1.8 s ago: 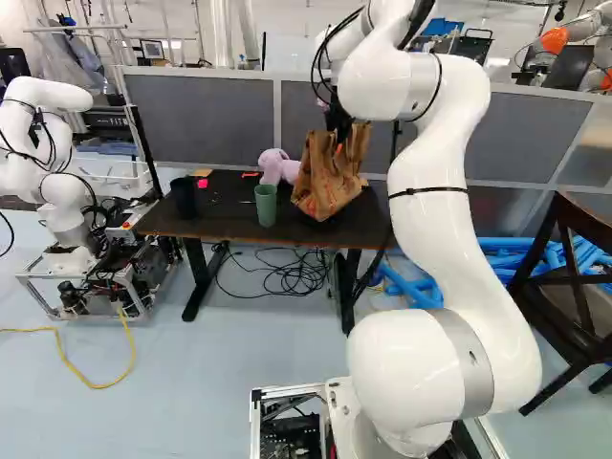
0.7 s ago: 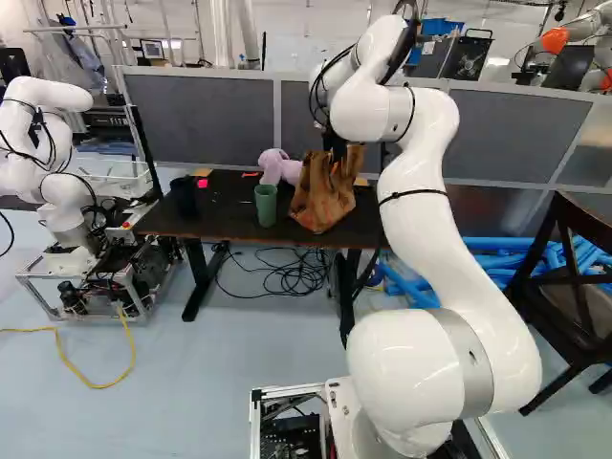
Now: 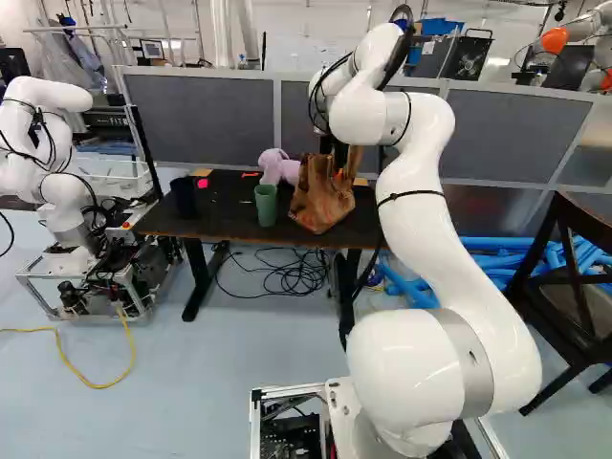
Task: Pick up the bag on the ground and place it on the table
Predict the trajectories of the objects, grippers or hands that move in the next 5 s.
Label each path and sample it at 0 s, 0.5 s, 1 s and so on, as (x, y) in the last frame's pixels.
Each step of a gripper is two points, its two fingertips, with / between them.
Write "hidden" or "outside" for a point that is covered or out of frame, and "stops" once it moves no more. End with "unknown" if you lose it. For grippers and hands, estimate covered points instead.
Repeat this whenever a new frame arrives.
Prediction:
brown paper bag: (323, 192) (323, 192) (323, 192) (323, 192) (323, 192) (323, 192) (322, 189) (321, 185) (320, 182) (319, 176) (317, 171)
robot's right gripper: (327, 178)/(333, 181) (319, 168)/(344, 178) (320, 160)/(346, 170) (323, 156)/(352, 164) (327, 152)/(358, 160) stops

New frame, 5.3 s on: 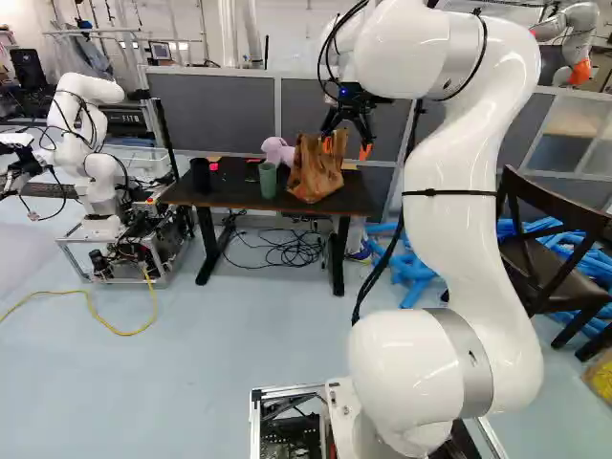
robot's right gripper: (328, 154)/(360, 162) (328, 155)/(360, 163) (327, 156)/(359, 166) (325, 159)/(357, 171) (322, 163)/(355, 177) (319, 168)/(352, 183) (316, 175)/(351, 189) (315, 182)/(350, 194) (314, 189)/(352, 197) (315, 196)/(354, 200) (315, 201)/(356, 202)

